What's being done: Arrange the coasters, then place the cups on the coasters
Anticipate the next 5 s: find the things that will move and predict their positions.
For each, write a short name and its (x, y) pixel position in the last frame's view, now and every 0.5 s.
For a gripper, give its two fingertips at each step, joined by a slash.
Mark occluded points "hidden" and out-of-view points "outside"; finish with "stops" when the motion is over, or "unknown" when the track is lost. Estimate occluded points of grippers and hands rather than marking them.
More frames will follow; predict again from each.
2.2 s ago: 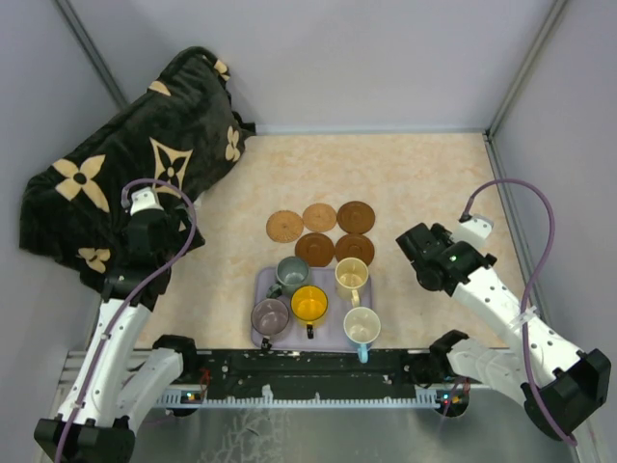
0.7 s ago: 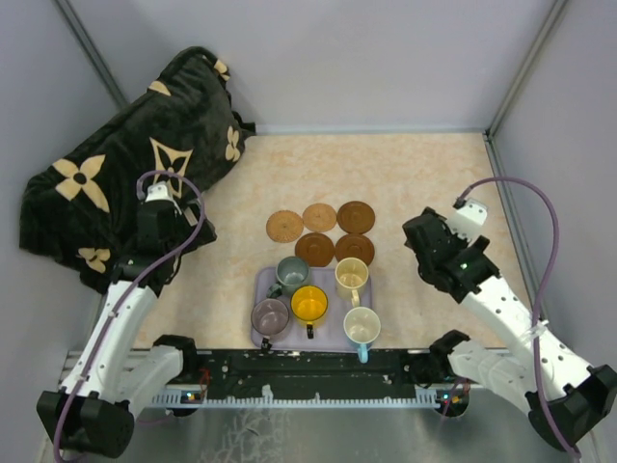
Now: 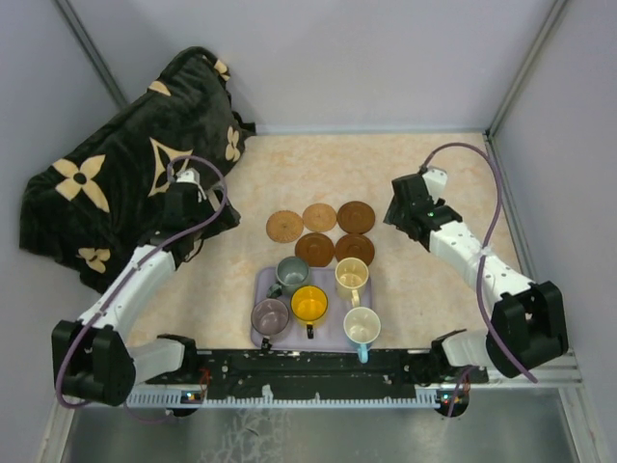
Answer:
dark brown wooden coaster: (355, 250) (355, 250) (355, 250) (370, 245) (388, 239) (396, 236) (396, 236) (396, 236) (396, 236) (400, 234) (403, 217)
robot's left gripper: (210, 226)/(239, 215) (238, 232)/(266, 226) (239, 231)/(267, 225) (239, 232)/(268, 227) (238, 232)/(267, 226) (234, 230)/(263, 225) (236, 229)/(264, 224) (236, 229)/(265, 223) (233, 226)/(262, 220) (231, 228)/(260, 222) (230, 230)/(259, 224)
robot's right gripper: (395, 216)/(418, 224) (372, 241)/(392, 246) (365, 251)/(383, 255) (374, 241)/(388, 245) (409, 231)/(422, 237) (414, 210)/(426, 215) (406, 222)/(414, 225) (390, 239)/(400, 242) (388, 240)/(399, 243) (394, 225)/(405, 229) (395, 207)/(406, 211)

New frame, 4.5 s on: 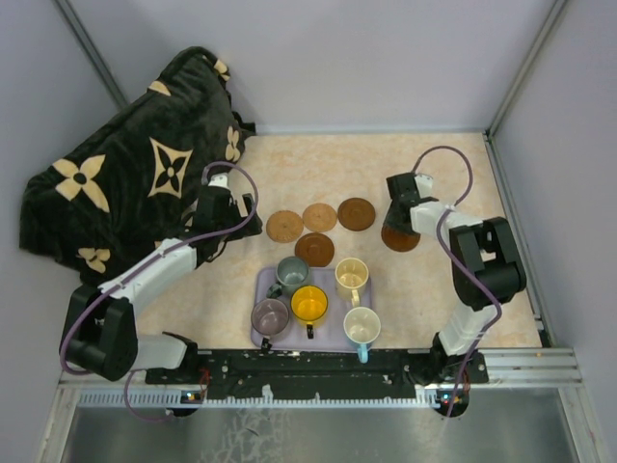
light woven coaster: (284, 226) (284, 226) (284, 226) (284, 226) (277, 218) (262, 212) (246, 218) (242, 222) (235, 218) stops
light woven coaster: (319, 217) (319, 217) (319, 217) (319, 217) (320, 216) (320, 215) (320, 215) (310, 211) (289, 208) (284, 208) (284, 209)
dark brown wooden coaster: (400, 234) (403, 217) stops
robot's left gripper: (231, 228)/(260, 222) (230, 230)/(259, 224) (232, 224)/(261, 218) (245, 227)/(275, 225) (245, 219)/(274, 216) (217, 220)/(245, 210) (207, 231)/(235, 220) (202, 237)/(230, 226) (197, 234)/(224, 221) (199, 229)/(226, 216) (197, 209)/(224, 196)
robot's right gripper: (394, 225)/(406, 229) (395, 207)/(406, 210) (395, 210)/(410, 214) (365, 195)/(389, 199) (334, 207)/(358, 207) (312, 209)/(335, 208) (301, 221)/(323, 218) (289, 221)/(310, 218) (263, 216)/(283, 213) (259, 217)/(278, 214) (263, 212)/(284, 208)

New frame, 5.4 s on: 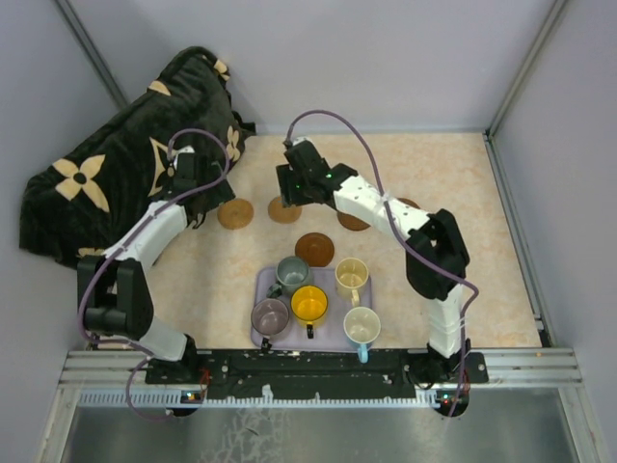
dark brown wooden coaster: (314, 250) (314, 250) (317, 249) (319, 247) (322, 245) (323, 224) (320, 213) (313, 211) stops
robot's left gripper: (200, 208)/(229, 194) (207, 212)/(236, 200) (209, 216)/(238, 204) (209, 216)/(238, 204) (209, 217)/(238, 205) (209, 218)/(238, 206) (209, 220)/(238, 208) (209, 221)/(238, 209) (209, 221)/(238, 209) (210, 226)/(238, 214) (210, 230)/(239, 219)
robot's right gripper: (283, 202)/(300, 199) (327, 251)/(335, 249) (315, 255)/(323, 253) (309, 254)/(316, 252) (320, 243)/(327, 242) (320, 220)/(327, 219) (316, 209)/(323, 209) (306, 209)/(313, 208) (303, 209)/(310, 208) (306, 209)/(313, 210) (308, 210)/(315, 211)

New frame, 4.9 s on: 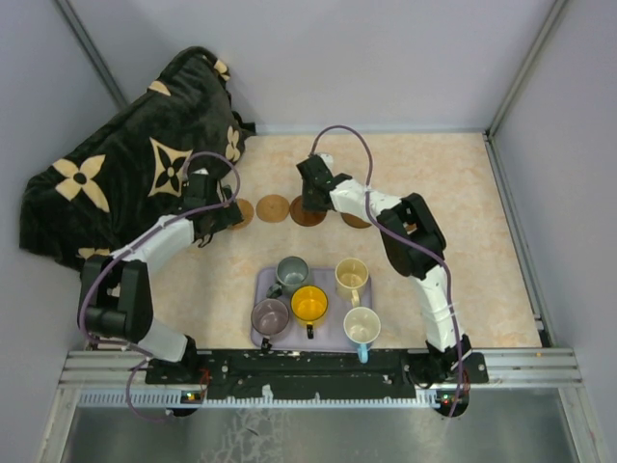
dark brown wooden coaster: (308, 210) (316, 212) (320, 214) (320, 214) (320, 214) (320, 214) (317, 210) stops
robot's left gripper: (210, 229)/(239, 218) (209, 227)/(238, 215) (208, 225)/(237, 214) (213, 218)/(242, 209) (222, 216)/(252, 209) (222, 220)/(252, 213) (220, 223)/(250, 216) stops
robot's right gripper: (307, 210)/(314, 210) (314, 213)/(321, 213) (314, 205)/(324, 204) (328, 214)/(337, 213) (336, 227)/(345, 226) (333, 228)/(342, 227) (332, 224)/(340, 223) (350, 232)/(358, 231) (362, 234)/(370, 235) (363, 230)/(371, 230) (362, 225)/(370, 226)

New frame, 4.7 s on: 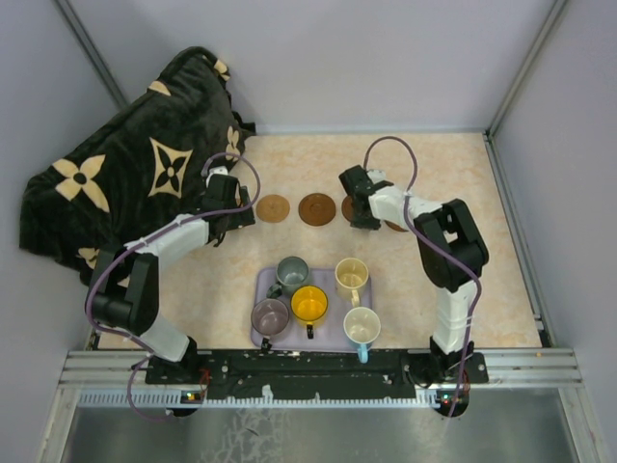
robot's left gripper: (217, 224)/(247, 217) (217, 224)/(247, 217) (220, 221)/(250, 214) (214, 220)/(245, 212) (215, 239)/(245, 229) (215, 240)/(245, 231) (214, 240)/(244, 231) (214, 241)/(243, 232) (212, 242)/(242, 232) (203, 236)/(233, 225) (197, 246)/(228, 234)
robot's right gripper: (362, 226)/(370, 228) (366, 230)/(374, 231) (393, 238)/(402, 240) (407, 242)/(418, 244) (410, 243)/(420, 246) (406, 245)/(416, 248) (401, 234)/(410, 237) (401, 228)/(410, 231) (404, 238)/(413, 241) (417, 227)/(427, 231) (429, 222)/(441, 227)

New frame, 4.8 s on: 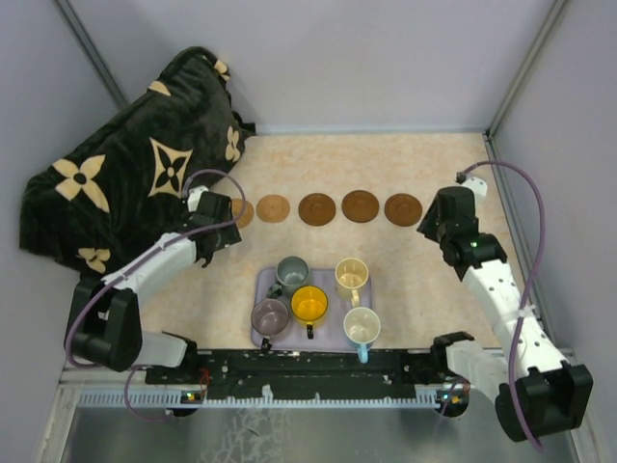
robot's right gripper: (425, 221)/(436, 225) (431, 228)/(445, 235) (429, 244)/(444, 251) (422, 243)/(447, 255) (420, 244)/(453, 261) (414, 251)/(444, 265) (397, 260)/(423, 269) (355, 277)/(383, 276) (344, 294)/(367, 292) (344, 295)/(364, 295) (353, 298)/(359, 298)

